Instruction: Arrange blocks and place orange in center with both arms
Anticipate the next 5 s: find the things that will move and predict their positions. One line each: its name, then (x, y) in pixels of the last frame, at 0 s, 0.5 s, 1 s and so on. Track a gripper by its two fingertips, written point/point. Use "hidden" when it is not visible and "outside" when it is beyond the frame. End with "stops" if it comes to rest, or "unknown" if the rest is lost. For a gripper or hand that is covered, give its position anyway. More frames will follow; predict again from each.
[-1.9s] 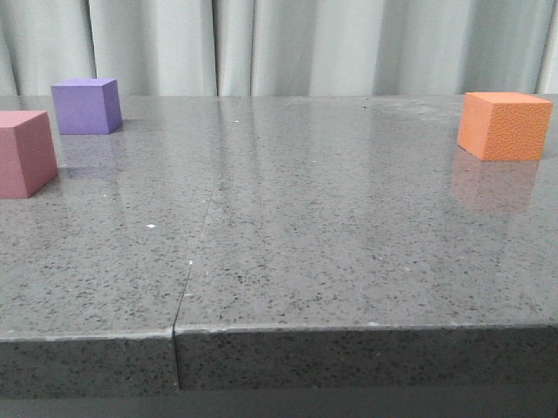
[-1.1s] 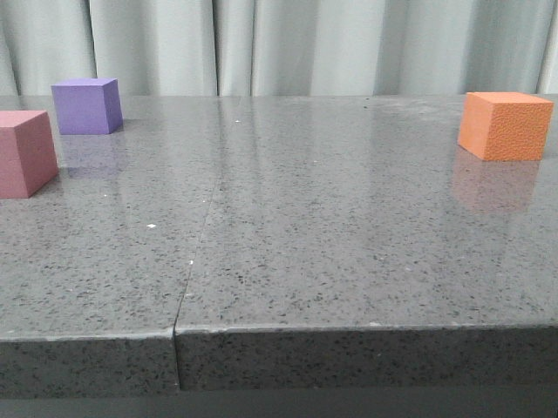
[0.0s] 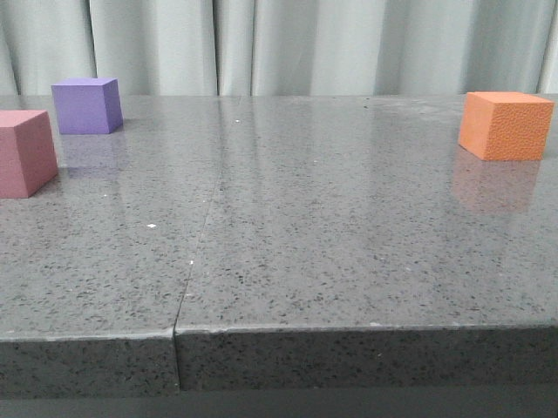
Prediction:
orange block: (505, 125) (505, 125) (505, 125) (505, 125) (505, 125) (448, 82) (340, 91) (270, 118) (264, 123) (261, 125) (261, 125)
robot's right gripper: outside outside (535, 39)/outside (478, 90)/(539, 99) (476, 121)/(525, 128) (434, 72)/(478, 81) (279, 66)/(323, 80) (244, 112)/(288, 127) (234, 110)/(289, 131) (250, 2)/(294, 23) outside

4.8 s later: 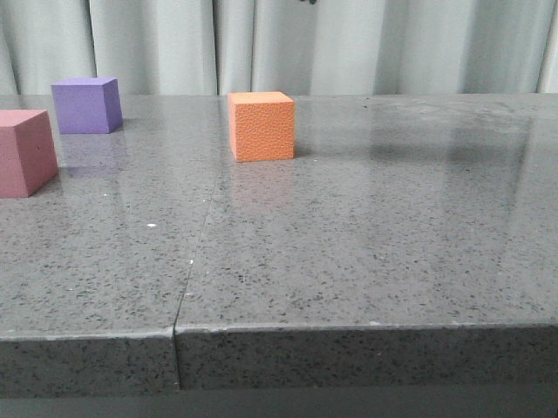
robot's left gripper: outside outside outside outside outside outside outside outside outside (226, 10)/(242, 25) (248, 63)/(268, 80)
robot's right gripper: outside (403, 10)/(403, 10) (485, 40)/(485, 40) outside outside stops

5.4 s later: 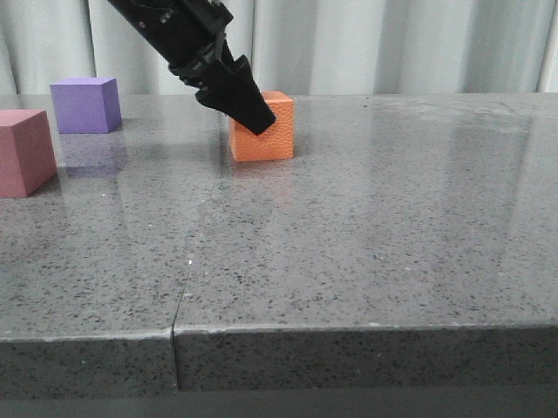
orange block: (261, 125) (265, 112) (202, 40) (129, 66) (56, 92) (45, 114) (48, 121) stops
robot's left gripper: (247, 69)/(263, 86) (249, 57)/(262, 67) outside outside outside/(41, 30) (6, 68)/(51, 66) (2, 74)/(61, 71) outside outside outside outside

